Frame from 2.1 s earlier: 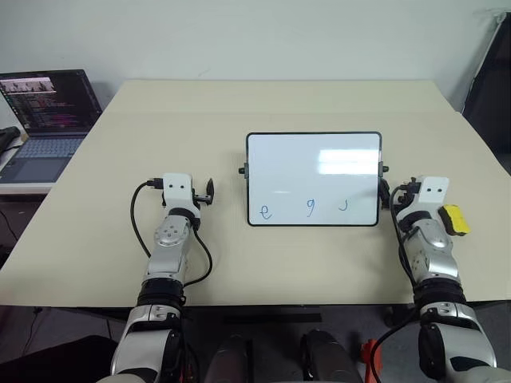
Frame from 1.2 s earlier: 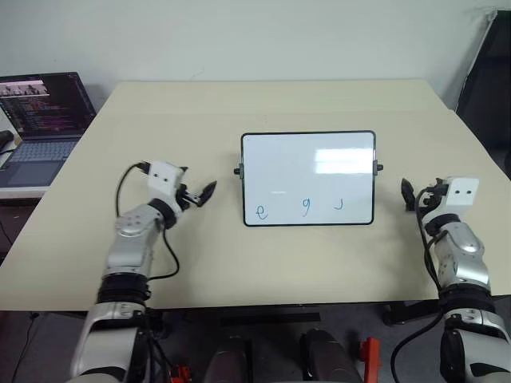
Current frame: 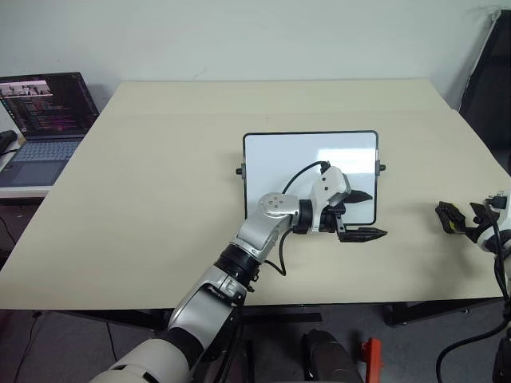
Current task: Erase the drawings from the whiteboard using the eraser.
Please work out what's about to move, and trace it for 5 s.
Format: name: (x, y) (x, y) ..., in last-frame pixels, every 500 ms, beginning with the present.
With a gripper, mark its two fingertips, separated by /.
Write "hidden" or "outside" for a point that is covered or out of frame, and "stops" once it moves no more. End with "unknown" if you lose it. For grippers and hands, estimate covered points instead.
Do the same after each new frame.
yellow and black eraser: (454, 219) (435, 189) (411, 151) (388, 113) (295, 165) (265, 196) (263, 209) (265, 207) (271, 174) (281, 174) (307, 167)
left gripper: (373, 198)/(388, 233) (347, 199)/(362, 232) (312, 197)/(326, 229) (278, 195)/(291, 225) (241, 211)/(258, 240) (222, 212)/(243, 240) (222, 211)/(243, 240) (222, 210)/(242, 238) (226, 206)/(246, 235) (236, 197)/(256, 229) (239, 198)/(258, 230)
right gripper: (437, 205)/(469, 203) (415, 179)/(446, 174) (388, 146)/(419, 137) (362, 113)/(391, 99) (279, 170)/(291, 155) (255, 203)/(255, 189) (255, 216)/(255, 202) (256, 214)/(256, 200) (259, 181)/(262, 165) (264, 182)/(270, 164) (289, 174)/(297, 157)

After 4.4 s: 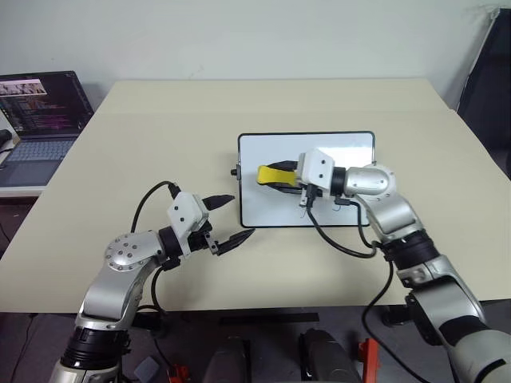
yellow and black eraser: (276, 176) (302, 169) (327, 162) (349, 166) (377, 185) (391, 197) (351, 193) (320, 180) (313, 196) (303, 226) (315, 178)
right gripper: (259, 184)/(265, 166) (284, 176)/(292, 159) (309, 168)/(318, 151) (331, 172)/(340, 155) (360, 191)/(368, 175) (372, 204)/(380, 187) (332, 200)/(341, 182) (302, 186)/(312, 169) (298, 200)/(305, 186) (291, 232)/(292, 217) (303, 183)/(308, 168)

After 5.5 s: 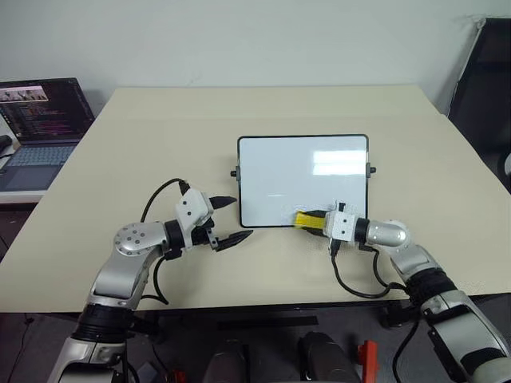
yellow and black eraser: (310, 221) (338, 225) (374, 228) (399, 235) (400, 223) (378, 205) (360, 209) (347, 219) (334, 229) (380, 222) (440, 215)
left gripper: (237, 199)/(253, 230) (241, 199)/(256, 230) (245, 199)/(259, 231) (244, 199)/(259, 230) (244, 199)/(259, 230) (244, 199)/(259, 230) (243, 198)/(258, 230) (242, 198)/(257, 230) (241, 198)/(255, 230) (267, 198)/(281, 232) (299, 198)/(312, 235)
right gripper: (300, 227)/(303, 212) (327, 231)/(331, 215) (361, 234)/(368, 218) (384, 240)/(391, 225) (386, 229)/(394, 212) (361, 208)/(370, 193) (344, 212)/(353, 198) (332, 222)/(340, 208) (320, 232)/(327, 219) (366, 222)/(379, 212) (425, 210)/(445, 205)

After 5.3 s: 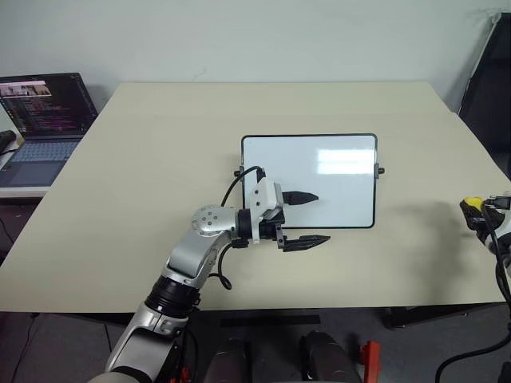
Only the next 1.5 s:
left gripper: (319, 198)/(331, 237) (273, 165)/(295, 193) (216, 124)/(250, 138) (188, 120)/(225, 130)
right gripper: (461, 203)/(484, 200) (441, 195)/(469, 192) (421, 178)/(454, 177) (409, 169)/(443, 170)

